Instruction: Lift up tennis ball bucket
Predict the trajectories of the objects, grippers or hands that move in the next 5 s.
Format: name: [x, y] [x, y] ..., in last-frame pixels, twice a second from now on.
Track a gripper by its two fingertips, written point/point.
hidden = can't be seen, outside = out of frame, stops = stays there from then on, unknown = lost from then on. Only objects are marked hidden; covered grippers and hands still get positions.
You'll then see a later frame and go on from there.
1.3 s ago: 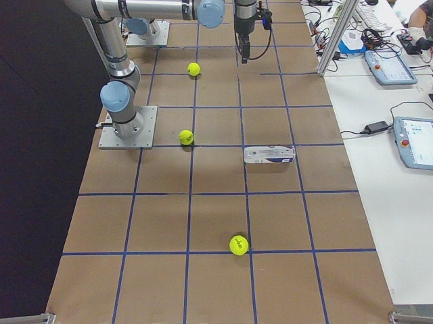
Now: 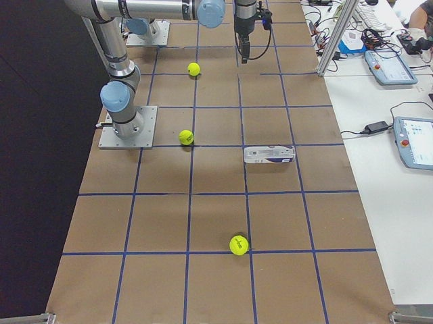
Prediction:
clear tennis ball can with white label: [269, 155] [269, 155] [269, 155] [269, 155] [269, 155] [269, 155] [269, 154] [269, 153] [269, 150] [269, 138] [264, 111]
robot's right gripper: [241, 49]/[244, 63] [241, 48]/[244, 62] [251, 62]/[251, 77] [270, 102]/[270, 119] [288, 137]/[289, 154] [296, 145]/[296, 161] [292, 141]/[291, 157] [285, 145]/[285, 161] [285, 146]/[285, 160] [285, 138]/[285, 147] [283, 106]/[286, 114]

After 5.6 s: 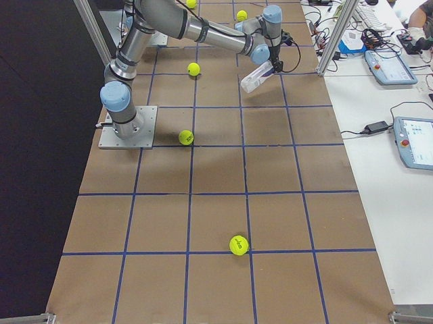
clear tennis ball can with white label: [258, 76] [249, 58] [251, 56] [254, 57] [256, 58] [259, 58] [261, 57] [263, 57] [264, 57] [264, 53] [263, 48]
robot's left gripper: outside outside outside outside outside [235, 4]/[239, 7] [257, 20]/[261, 19] [270, 32]/[274, 30] [265, 42]/[270, 38] [262, 47]/[266, 43] [262, 40]/[263, 39]
robot's right gripper: [263, 60]/[270, 64] [248, 47]/[256, 46] [237, 49]/[245, 47] [238, 47]/[252, 46] [249, 52]/[265, 55] [248, 52]/[262, 59] [244, 52]/[255, 62] [241, 50]/[249, 62] [236, 50]/[239, 63] [236, 49]/[238, 63] [234, 50]/[235, 64]

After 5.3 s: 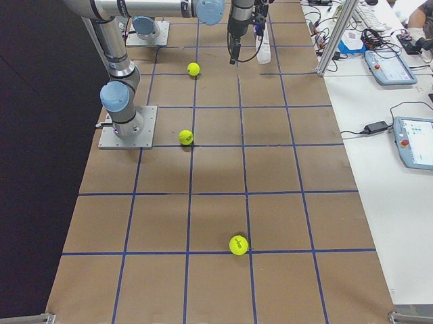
clear tennis ball can with white label: [263, 45] [260, 39] [257, 34] [252, 36] [249, 39] [247, 41] stops
robot's left gripper: [263, 29]/[263, 29] [261, 22]/[261, 22] [259, 20]/[259, 20] [252, 28]/[252, 29] [248, 33]/[248, 33] [250, 28]/[249, 33] [249, 5]/[248, 15] outside outside stops
robot's right gripper: [232, 49]/[232, 64] [233, 50]/[234, 64] [234, 51]/[234, 65] [234, 51]/[234, 66] [234, 50]/[235, 65] [236, 45]/[238, 59] [234, 44]/[238, 58] [240, 43]/[242, 57] [240, 44]/[242, 58] [241, 44]/[243, 58] [244, 46]/[246, 60]

